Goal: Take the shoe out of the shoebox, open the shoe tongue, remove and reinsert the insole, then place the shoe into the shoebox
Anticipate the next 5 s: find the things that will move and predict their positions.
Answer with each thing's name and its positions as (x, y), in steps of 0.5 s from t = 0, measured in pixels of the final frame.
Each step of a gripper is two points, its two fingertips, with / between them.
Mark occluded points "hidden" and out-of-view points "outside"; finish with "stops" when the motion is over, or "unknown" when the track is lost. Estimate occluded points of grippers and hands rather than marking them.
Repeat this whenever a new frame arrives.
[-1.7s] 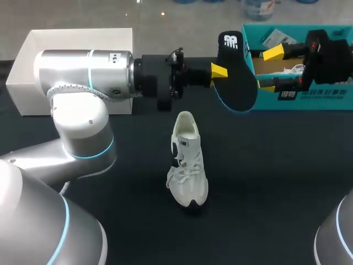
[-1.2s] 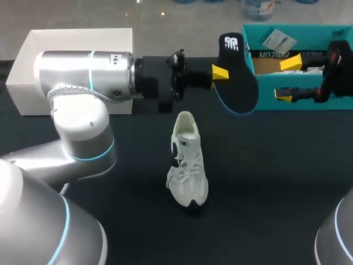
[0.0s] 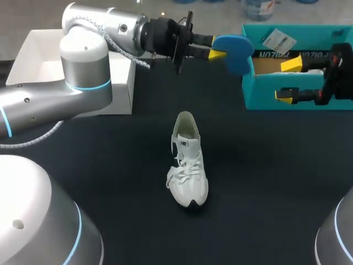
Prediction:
black and blue insole: (234, 52) (237, 53) (237, 56) (235, 59) (231, 59) (228, 60) (227, 65) (227, 67) (226, 68) stops
robot's left gripper: (227, 50)/(226, 53) (229, 52)/(229, 54) (229, 54)/(229, 56) (226, 54)/(227, 55) (224, 51)/(225, 52) (220, 48)/(221, 47) (220, 52)/(220, 50) (220, 55)/(220, 53) stops
robot's right gripper: (280, 70)/(275, 94) (280, 70)/(275, 94) (280, 70)/(275, 94) (280, 70)/(275, 94) (280, 70)/(275, 94) (280, 70)/(275, 94) (280, 70)/(275, 94) (262, 47)/(270, 76) (247, 29)/(269, 58) (231, 20)/(263, 38) (218, 22)/(256, 29)

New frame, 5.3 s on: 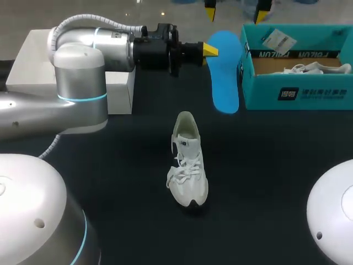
black and blue insole: (225, 70) (224, 69) (222, 67) (220, 66) (218, 65) (217, 63) (215, 61) (214, 59) (212, 56) (212, 55) (211, 53)
robot's left gripper: (217, 56)/(217, 54) (217, 55)/(217, 53) (214, 53)/(214, 52) (211, 54)/(211, 52) (209, 50)/(209, 48) (208, 49)/(208, 47) (206, 49)/(206, 47) (207, 49)/(207, 47) (204, 45)/(204, 44) (206, 46)/(206, 46) (203, 45)/(202, 46)
robot's right gripper: (213, 22)/(252, 23) (209, 22)/(247, 22) (213, 14)/(251, 18) (232, 19)/(265, 32) (241, 26)/(267, 45) (247, 35)/(262, 58) (258, 42)/(260, 67) (260, 46)/(256, 72) stops

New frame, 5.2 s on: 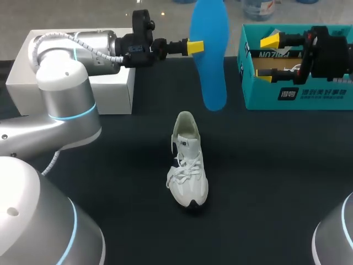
black and blue insole: (211, 52) (208, 43) (208, 36) (211, 40) (212, 43) (212, 47) (217, 52) (226, 51) (231, 50) (236, 49) (235, 47)
robot's left gripper: (203, 45)/(203, 46) (201, 42)/(201, 44) (201, 40)/(201, 43) (203, 43)/(204, 45) (204, 45)/(204, 47) (204, 50)/(204, 52) (210, 55)/(210, 56) (219, 54)/(219, 55) (223, 51)/(223, 52) (218, 44)/(217, 56) (188, 38)/(187, 61)
robot's right gripper: (260, 46)/(257, 72) (260, 46)/(257, 72) (260, 46)/(257, 72) (260, 46)/(257, 72) (260, 46)/(257, 72) (260, 46)/(257, 72) (252, 41)/(253, 66) (237, 37)/(239, 61) (233, 49)/(234, 55) (238, 52)/(238, 53) (239, 49)/(239, 51)

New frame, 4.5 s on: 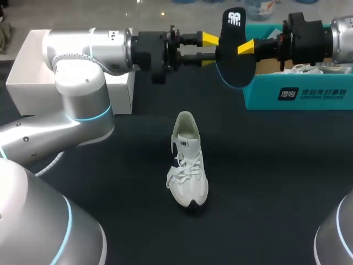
black and blue insole: (236, 49) (235, 47) (234, 44) (229, 38) (226, 36) (225, 31) (223, 30) (214, 36) (206, 43) (196, 53) (182, 68)
robot's left gripper: (218, 44)/(217, 56) (188, 38)/(187, 61) (161, 47)/(158, 66) (141, 48)/(137, 66) (136, 50)/(129, 65) stops
robot's right gripper: (238, 52)/(238, 53) (239, 49)/(239, 51) (237, 46)/(237, 48) (232, 41)/(232, 42) (229, 40)/(230, 41) (228, 33)/(228, 33) (228, 32)/(228, 32) (216, 46)/(216, 46) (209, 51)/(210, 51) (197, 60)/(198, 60) (183, 76)/(184, 76)

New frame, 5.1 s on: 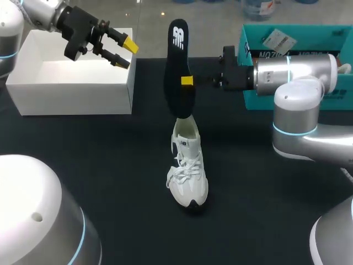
black and blue insole: (179, 71) (176, 76) (175, 87) (174, 85) (173, 84) (173, 88) (178, 91) (187, 83) (192, 86) (196, 93) (195, 93)
robot's right gripper: (181, 81)/(182, 81) (179, 87)/(179, 87) (177, 96)/(178, 96) (177, 105)/(177, 105) (176, 91)/(176, 91) (174, 100)/(174, 100) (177, 98)/(177, 97) (191, 93)/(192, 93) (195, 93)/(195, 93) (199, 105)/(199, 105) (198, 98)/(199, 98)

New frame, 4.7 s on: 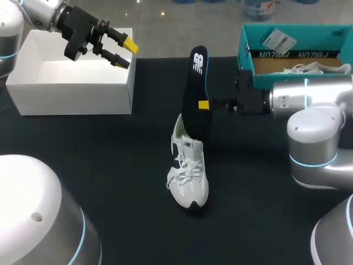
black and blue insole: (197, 96) (193, 91) (189, 85) (186, 83) (184, 90) (183, 98) (183, 109) (185, 112) (184, 114) (183, 115) (184, 118)
robot's right gripper: (199, 105)/(200, 105) (198, 93)/(198, 93) (190, 90)/(190, 89) (189, 92)/(189, 92) (183, 96)/(183, 96) (184, 108)/(185, 108) (184, 121)/(185, 120) (185, 122)/(186, 121) (186, 112)/(187, 110) (186, 118)/(186, 118) (184, 126)/(184, 126)

